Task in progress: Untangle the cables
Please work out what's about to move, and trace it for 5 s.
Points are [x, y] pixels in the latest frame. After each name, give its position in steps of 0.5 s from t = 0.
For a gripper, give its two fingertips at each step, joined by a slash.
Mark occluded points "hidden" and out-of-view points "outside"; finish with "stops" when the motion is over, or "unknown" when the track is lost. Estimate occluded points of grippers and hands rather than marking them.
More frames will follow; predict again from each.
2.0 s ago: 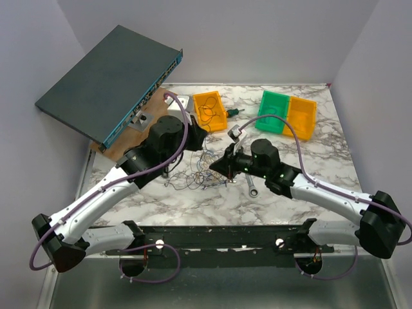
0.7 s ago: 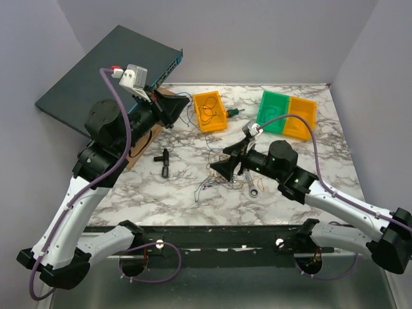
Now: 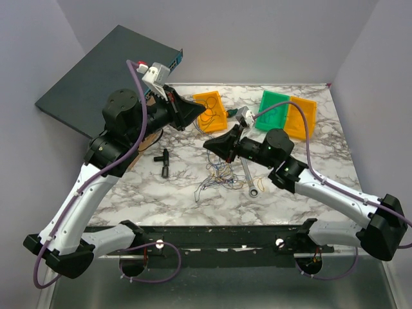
thin blue cable: [207, 139] [208, 144] [209, 150] [210, 152] [211, 154] [213, 155] [230, 141] [255, 107] [272, 96] [273, 102] [272, 108]
robot's left gripper: [204, 106]/[204, 106] [207, 118]/[207, 118] [213, 125]/[213, 125] [214, 130]/[214, 130] [218, 133]/[218, 133] [219, 132]/[219, 133] [194, 129]/[213, 134] [187, 143]/[205, 148] [185, 147]/[203, 153] [186, 147]/[204, 151] [186, 145]/[205, 149]
robot's right gripper: [204, 144]/[204, 143] [209, 144]/[209, 143] [204, 149]/[204, 148] [203, 151]/[204, 147] [202, 151]/[204, 145] [205, 147]/[205, 147] [229, 129]/[229, 129] [258, 83]/[258, 83] [277, 65]/[277, 65] [270, 91]/[270, 91] [276, 66]/[276, 66]

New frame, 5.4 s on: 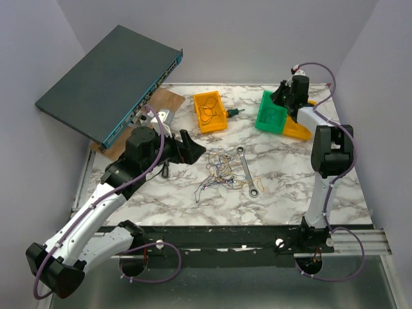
thin yellow cable: [236, 175] [236, 175] [236, 175] [236, 175] [236, 175] [236, 175] [236, 175] [236, 175] [236, 165] stops
thin yellow cable: [223, 170] [223, 170] [223, 170] [223, 170] [223, 170] [223, 170] [223, 170] [223, 170] [219, 164] [222, 162] [222, 160]
robot's left gripper: [187, 145]/[205, 148] [187, 146]/[205, 150] [187, 146]/[205, 150] [189, 150]/[208, 153] [197, 163]/[215, 167] [200, 169]/[216, 173] [205, 163]/[216, 165] [198, 156]/[209, 157] [206, 160]/[215, 163] [213, 154]/[223, 159] [213, 149]/[224, 152]
robot's right gripper: [270, 97]/[271, 97] [264, 110]/[264, 110] [266, 104]/[273, 106] [261, 98]/[275, 102] [230, 151]/[242, 150] [229, 170]/[241, 167] [226, 171]/[231, 169] [227, 171]/[227, 171] [229, 148]/[229, 148] stops

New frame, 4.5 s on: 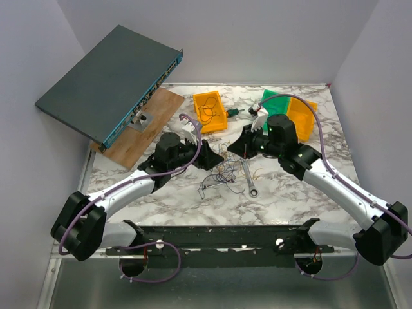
thin yellow cable: [236, 164] [235, 164] [242, 163] [259, 163] [275, 163] [261, 148] [254, 120] [250, 107] [259, 105] [317, 98] [287, 103]
thin dark purple cable: [222, 164] [222, 164] [229, 164] [243, 166] [257, 167] [248, 164] [238, 155] [232, 151] [230, 148] [211, 155] [208, 156]
thin blue cable: [219, 171] [219, 171] [217, 172] [212, 173] [208, 174] [207, 174] [211, 176] [211, 177] [210, 176] [208, 173] [207, 173]
thin yellow cable: [223, 162] [222, 160] [214, 162] [197, 165] [179, 168] [182, 170] [181, 180] [179, 182] stops
robot's left gripper: [214, 153]/[223, 158] [214, 150]/[225, 153] [216, 152]/[216, 152] [175, 157]/[175, 157] [154, 156]/[155, 155] [170, 148]/[170, 148] [194, 147]/[213, 152] [220, 142]/[235, 150] [238, 139]/[238, 140] [204, 154]/[204, 154] [203, 150]/[203, 150]
robot's right gripper: [228, 148]/[228, 148] [227, 148]/[227, 148] [244, 141]/[244, 141] [298, 138]/[298, 139] [339, 137]/[339, 137] [289, 129]/[289, 129] [268, 92]/[268, 92] [261, 87]/[261, 87] [273, 84]/[273, 84] [351, 79]/[351, 79] [309, 78]/[309, 78]

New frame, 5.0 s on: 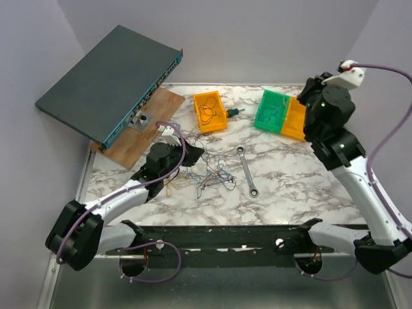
thin yellow cable: [287, 104] [289, 90] [307, 97] [302, 112] [298, 118] [297, 122] [297, 122] hidden [297, 122] stops
thin dark purple cable: [209, 156] [207, 156] [210, 155] [211, 153] [212, 153] [212, 153] [211, 153] [212, 152] [218, 153] [224, 153] [233, 150]
robot's left gripper: [203, 149]/[203, 149] [201, 154]/[201, 155] [206, 151]/[206, 151] [208, 148]/[209, 148] [208, 148]/[208, 148] [207, 149]/[207, 149] [206, 150]/[206, 150] [208, 143]/[208, 143] [217, 143]/[217, 143] [223, 143]/[223, 144] [203, 136]/[217, 142]
robot's right gripper: [312, 79]/[312, 79] [312, 51]/[312, 51] [338, 45]/[338, 46] [321, 83]/[321, 83] [310, 107]/[310, 107] [301, 122]/[301, 122] [306, 102]/[316, 110] [249, 129]/[264, 130] [220, 164]/[227, 151] [221, 156]/[221, 156] [230, 144]/[231, 144]

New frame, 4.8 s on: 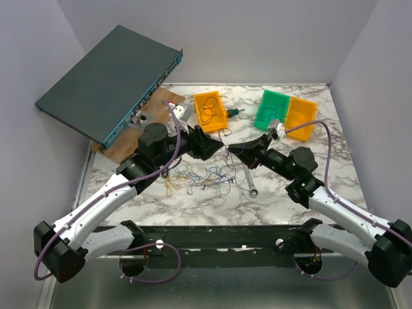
thin dark purple cable: [232, 156] [235, 138] [239, 120] [251, 95] [213, 101] [206, 104] [207, 107] [209, 111] stops
thin blue cable: [200, 175] [205, 176] [210, 176] [217, 175] stops
thin dark purple cable: [218, 181] [221, 181] [225, 180] stops
robot's left gripper: [211, 136]/[222, 142] [200, 144]/[215, 150] [212, 152]/[226, 157] [221, 160]/[222, 160] [197, 159]/[197, 159] [184, 159]/[184, 159] stops
robot's right gripper: [229, 146]/[229, 146] [232, 133]/[232, 133] [236, 113]/[237, 112] [249, 80]/[249, 80] [216, 87]/[217, 87] [202, 92]/[203, 92] [219, 80]/[219, 80] [212, 96]/[212, 96] [209, 116]/[209, 116] [215, 121]/[215, 121] [208, 111]/[216, 109]

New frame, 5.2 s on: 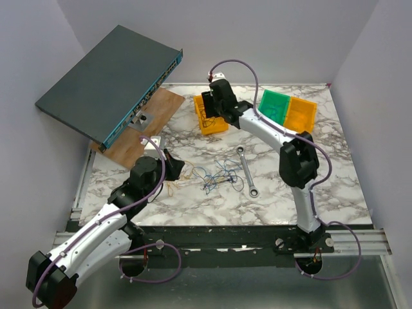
thin blue cable: [216, 174] [217, 174] [218, 176] [221, 163] [226, 134] [244, 100] [260, 87] [270, 77] [275, 74] [281, 81] [277, 96]
thin yellow cable: [181, 178] [181, 178] [181, 178] [198, 173] [218, 167] [221, 161] [231, 153] [246, 146] [250, 150] [245, 157] [219, 162]
robot's left gripper: [183, 161]/[183, 162] [190, 166]/[201, 168] [197, 169]/[208, 171] [202, 162]/[213, 164] [209, 153]/[220, 155] [216, 163]/[216, 163] [203, 165]/[205, 166] [209, 150]/[227, 157] [240, 136]/[253, 142] [246, 143]/[246, 143] [182, 146]/[182, 146]
robot's right gripper: [206, 111]/[219, 107] [224, 152]/[238, 146] [229, 163]/[231, 162] [224, 142]/[224, 142] [228, 110]/[228, 110] [256, 68]/[256, 68] [281, 37]/[281, 37] [288, 31]/[288, 32] [292, 28]/[292, 28] [306, 36]/[307, 36] [318, 75]/[318, 75]

